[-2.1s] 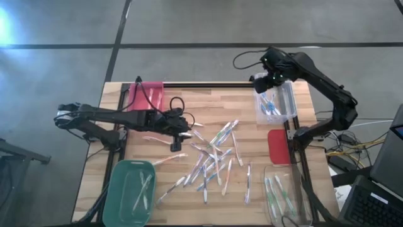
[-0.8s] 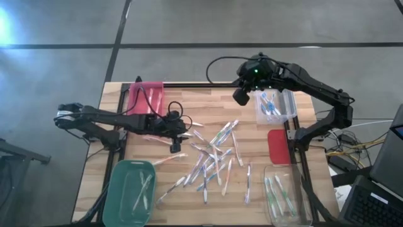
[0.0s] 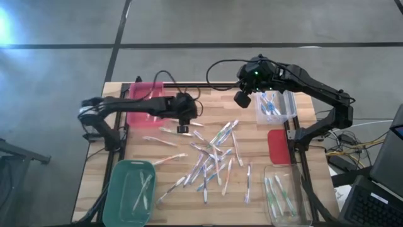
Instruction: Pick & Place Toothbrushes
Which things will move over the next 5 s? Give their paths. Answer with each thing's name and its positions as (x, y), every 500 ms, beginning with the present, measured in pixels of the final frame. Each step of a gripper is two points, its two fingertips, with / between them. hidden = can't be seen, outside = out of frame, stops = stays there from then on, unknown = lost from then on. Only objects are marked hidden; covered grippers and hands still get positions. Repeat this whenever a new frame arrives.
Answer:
pink wrapped toothbrush: (187, 122) (187, 122) (187, 122) (187, 122) (187, 122) (190, 122) (195, 124) (207, 130) (215, 136) (215, 141) (215, 142)
robot's left gripper: (191, 112)/(191, 118) (191, 117)/(190, 123) (188, 119)/(188, 124) (187, 122)/(186, 126) (187, 123)/(187, 124) (189, 117)/(189, 117) (197, 121)/(197, 121) (212, 129)/(212, 129) (217, 138)/(216, 138) (216, 142)/(216, 141) (216, 143)/(216, 142)
robot's right gripper: (236, 85)/(236, 85) (236, 85)/(236, 85) (236, 85)/(236, 85) (236, 85)/(236, 85) (236, 85)/(236, 85) (241, 86)/(241, 86) (250, 91)/(250, 91) (251, 112)/(251, 112) (241, 130)/(241, 130) (235, 144)/(235, 144) (231, 148)/(231, 145)

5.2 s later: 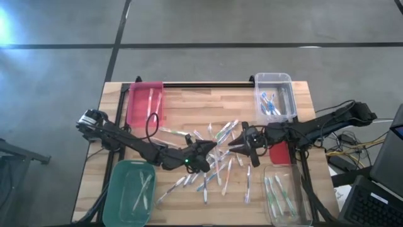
pink wrapped toothbrush: (215, 143) (215, 143) (215, 143) (214, 144) (214, 144) (214, 146) (219, 143) (219, 144) (219, 137) (208, 139) (196, 143)
robot's left gripper: (217, 143)/(216, 142) (217, 143)/(216, 143) (216, 143)/(216, 143) (216, 143)/(216, 143) (216, 143)/(216, 142) (218, 145)/(216, 144) (209, 141)/(210, 148) (190, 137)/(190, 145) (183, 133)/(183, 141) (184, 134)/(184, 142) (197, 140)/(196, 149)
robot's right gripper: (228, 150)/(228, 145) (220, 154)/(219, 146) (215, 159)/(213, 153) (214, 156)/(214, 155) (214, 155)/(214, 154) (215, 155)/(215, 154) (219, 152)/(219, 151) (219, 152)/(219, 151) (216, 140)/(216, 139) (205, 146)/(205, 145) (194, 149)/(194, 148)

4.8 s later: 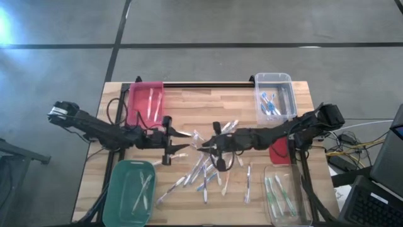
pink wrapped toothbrush: (196, 143) (195, 143) (194, 144) (193, 145) (192, 146) (191, 145) (174, 108) (157, 71) (152, 73) (149, 90) (147, 98)
robot's left gripper: (190, 137)/(190, 145) (200, 142)/(199, 150) (199, 144)/(199, 149) (199, 146)/(199, 148) (199, 147)/(199, 148) (199, 144)/(199, 146) (185, 102)/(186, 103) (155, 68)/(156, 68) (150, 76)/(151, 77) (150, 90)/(151, 91) (146, 102)/(147, 102)
robot's right gripper: (197, 149)/(197, 148) (194, 149)/(194, 148) (194, 149)/(194, 148) (194, 149)/(194, 148) (194, 150)/(194, 148) (210, 150)/(210, 143) (231, 128)/(235, 120) stops

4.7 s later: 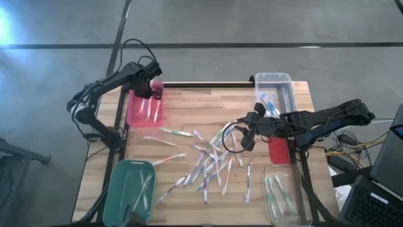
pink wrapped toothbrush: (146, 96) (148, 99) (149, 101) (151, 103) (152, 104) stops
robot's left gripper: (144, 98)/(145, 98) (145, 103)/(146, 103) (147, 103)/(148, 103) (148, 103)/(150, 103) (147, 102)/(151, 103) (147, 96)/(152, 97) (157, 90)/(162, 91) (180, 95)/(182, 98) (185, 112)/(184, 117) (178, 116)/(177, 121) (174, 121)/(173, 126)

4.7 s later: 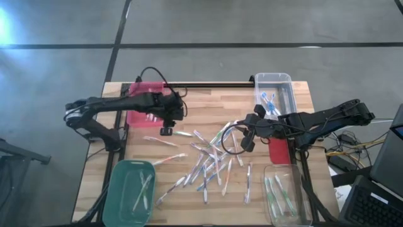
green wrapped toothbrush: (176, 132) (176, 132) (177, 132) (178, 132) (178, 132) (178, 132) (182, 132) (191, 131) (200, 131) (209, 133) (214, 137)
robot's left gripper: (176, 119)/(175, 123) (173, 123)/(172, 128) (172, 128)/(171, 132) (174, 131)/(174, 134) (174, 132)/(174, 134) (174, 133)/(174, 134) (179, 130)/(179, 132) (187, 130)/(186, 130) (200, 129)/(200, 129) (207, 131)/(207, 131) (214, 138)/(214, 138)
robot's right gripper: (235, 127)/(237, 123) (235, 128)/(237, 123) (235, 129)/(238, 122) (235, 129)/(238, 122) (235, 128)/(237, 123) (236, 128)/(237, 124) (236, 127)/(237, 125) (237, 128)/(239, 124) (237, 129)/(239, 124) (227, 142)/(228, 135) (225, 145)/(226, 137)

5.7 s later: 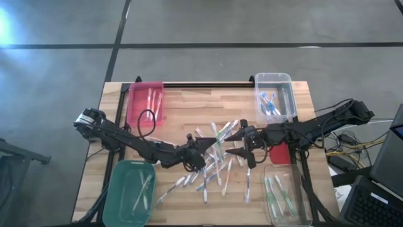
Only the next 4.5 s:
green wrapped toothbrush: (218, 141) (222, 138) (225, 136) (226, 138) (226, 139) (228, 138) (228, 138) (218, 142) (209, 149) (204, 151)
robot's left gripper: (216, 140)/(216, 140) (222, 136)/(222, 136) (224, 135)/(224, 135) (224, 136)/(224, 136) (224, 136)/(224, 136) (215, 125)/(215, 127) (193, 123)/(195, 128) (181, 136)/(181, 141) (183, 137)/(183, 146) (192, 144)/(191, 154)
robot's right gripper: (225, 151)/(224, 141) (225, 151)/(224, 140) (225, 149)/(224, 142) (225, 146)/(224, 145) (224, 145)/(224, 144) (228, 144)/(228, 143) (228, 145)/(228, 144) (218, 148)/(218, 147) (208, 153)/(208, 153) (201, 154)/(201, 154)

